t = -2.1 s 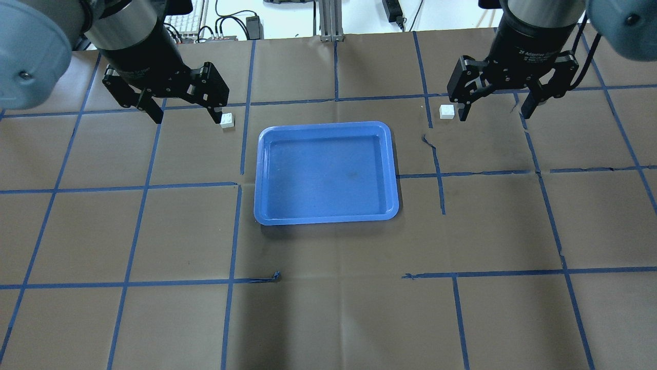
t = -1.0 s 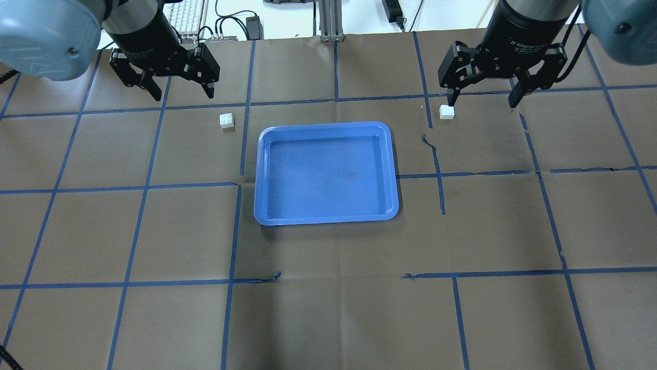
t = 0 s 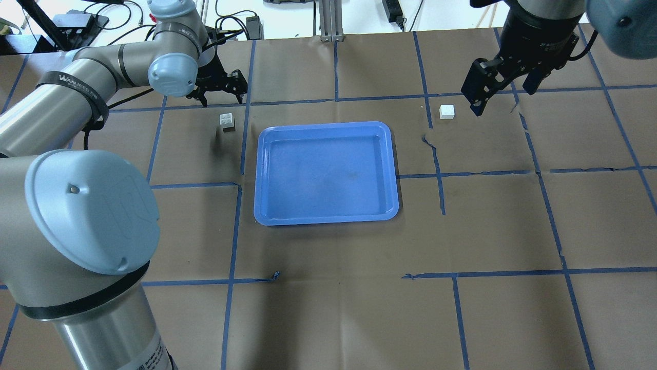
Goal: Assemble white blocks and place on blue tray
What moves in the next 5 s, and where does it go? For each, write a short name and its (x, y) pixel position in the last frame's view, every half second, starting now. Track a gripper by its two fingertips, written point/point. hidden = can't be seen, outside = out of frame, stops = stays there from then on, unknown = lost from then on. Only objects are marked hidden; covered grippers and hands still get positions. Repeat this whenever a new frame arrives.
small white block: (227, 121) (227, 121) (224, 121) (222, 121) (232, 125) (285, 151) (315, 170) (320, 174) stops
robot's left gripper: (206, 103)/(238, 100) (214, 117)/(243, 114) (217, 115)/(229, 114) (205, 105)/(218, 107) (235, 119)/(242, 130) (295, 146)/(296, 158) (323, 169)/(323, 181) (324, 169)/(325, 181) (325, 164)/(326, 182) (319, 137)/(323, 165) (287, 129)/(302, 159)
robot's right gripper: (477, 111)/(525, 92) (507, 111)/(523, 75) (518, 93)/(512, 56) (508, 68)/(500, 35) (491, 79)/(481, 49) (468, 101)/(460, 72) (461, 119)/(453, 92) (457, 127)/(450, 101) (455, 126)/(449, 104) (453, 115)/(450, 105) (461, 98)/(458, 87)

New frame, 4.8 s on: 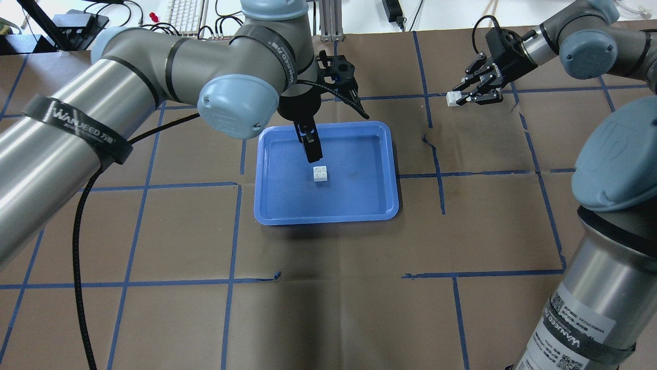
small white block: (454, 99) (423, 112) (393, 125) (360, 142) (342, 158) (339, 166) (337, 169) (332, 173) stops
robot's left gripper: (302, 131)/(312, 159) (244, 124)/(271, 152) (185, 109)/(233, 117) (159, 96)/(210, 90) (157, 107)/(209, 101) stops
robot's right gripper: (458, 103)/(455, 93) (456, 102)/(453, 91) (410, 127)/(409, 115) (356, 148)/(357, 135) (342, 165)/(343, 153) (342, 173)/(343, 161) (339, 174)/(340, 162) (334, 178)/(335, 166) stops

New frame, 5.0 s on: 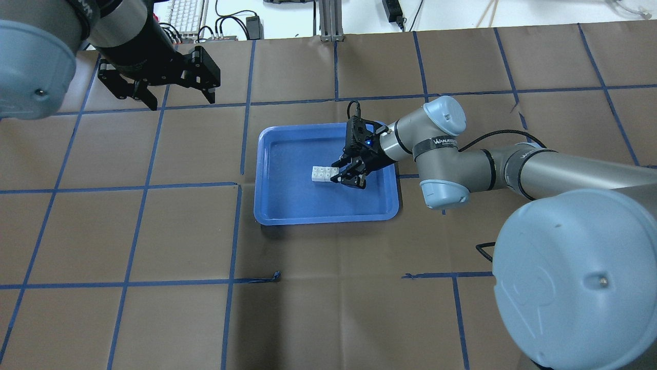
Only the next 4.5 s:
robot's right gripper: (334, 180)/(335, 168) (334, 180)/(335, 169) (333, 181)/(335, 168) (333, 184)/(335, 162) (335, 179)/(341, 150) (354, 169)/(367, 142) (382, 152)/(406, 128) (402, 135)/(440, 122) (424, 126)/(472, 122) (454, 124)/(509, 122)

